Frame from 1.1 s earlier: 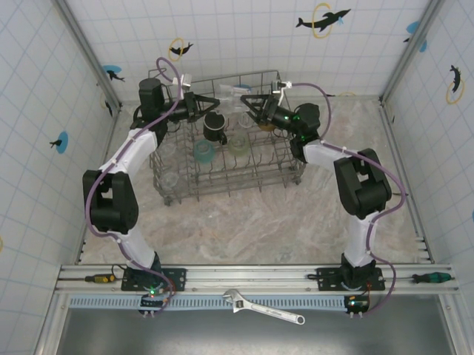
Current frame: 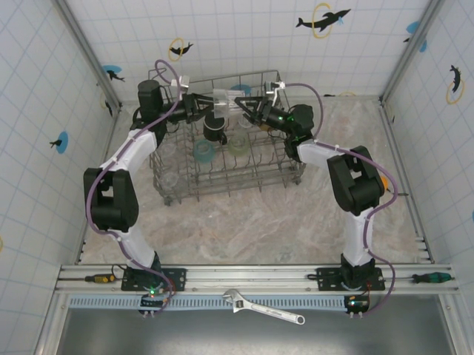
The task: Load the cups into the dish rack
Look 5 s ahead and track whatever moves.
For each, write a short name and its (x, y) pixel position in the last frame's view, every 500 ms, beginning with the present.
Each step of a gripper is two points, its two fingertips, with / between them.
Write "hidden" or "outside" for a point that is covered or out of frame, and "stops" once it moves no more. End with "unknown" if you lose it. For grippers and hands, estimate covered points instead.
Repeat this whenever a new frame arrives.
clear plastic cup: (229, 103) (215, 99) (202, 102) (196, 115) (200, 116) (198, 119) (194, 119) (192, 124) (190, 131) stops
grey wire dish rack: (224, 140) (224, 140) (224, 140) (224, 140) (222, 144) (227, 149) (242, 148) stops
black mug: (215, 127) (215, 127) (215, 127) (215, 127) (215, 132) (222, 138) (234, 138) stops
teal cup: (204, 151) (204, 151) (204, 151) (203, 151) (201, 155) (206, 160) (220, 160) stops
pale green cup: (238, 145) (238, 145) (238, 145) (238, 145) (237, 152) (242, 161) (256, 160) stops
amber cup: (267, 119) (267, 119) (267, 119) hidden hidden (279, 139) (292, 136) stops
small clear glass: (246, 120) (246, 120) (246, 120) hidden hidden (249, 138) hidden (270, 135) stops
clear plastic cup: (169, 152) (169, 152) (169, 152) (169, 152) (166, 153) (170, 155) (184, 156) (186, 156) (186, 156) (185, 158) (184, 160)
clear plastic cup: (171, 182) (171, 182) (171, 182) (171, 182) (165, 183) (166, 185) (180, 186) stops
robot's left gripper: (216, 105)/(218, 102) (193, 94)/(201, 85) (147, 94)/(167, 83) (141, 115)/(164, 104) (149, 113)/(160, 108) (163, 111)/(174, 105) (178, 112)/(187, 104) (172, 114)/(189, 100) (157, 119)/(177, 106) (153, 127)/(174, 116) (154, 129)/(175, 118)
robot's right gripper: (237, 98)/(236, 103) (229, 98)/(233, 102) (199, 96)/(210, 93) (198, 115)/(211, 111) (200, 119)/(213, 114) (199, 119)/(212, 112) (194, 123)/(208, 114) (190, 127)/(203, 116) (187, 136)/(199, 124) (189, 138)/(202, 126) (187, 145)/(201, 131)

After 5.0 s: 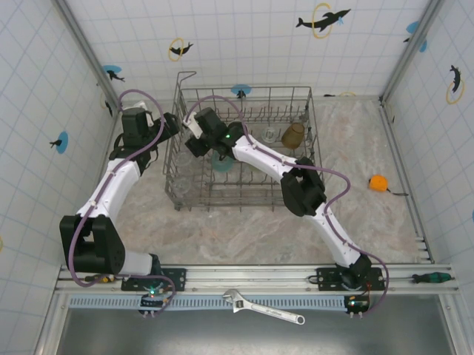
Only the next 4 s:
robot's left gripper: (154, 129)/(175, 118) (154, 130)/(175, 119) (145, 131)/(165, 117) (127, 132)/(146, 116) (123, 174)/(142, 157) (130, 192)/(150, 177) (136, 194)/(160, 186) (142, 187)/(166, 183) (142, 187)/(166, 183)
robot's right gripper: (188, 145)/(201, 132) (184, 138)/(203, 123) (204, 97)/(228, 82) (283, 98)/(309, 94) (332, 126)/(357, 134) (343, 162)/(368, 172) (336, 179)/(363, 184) stops

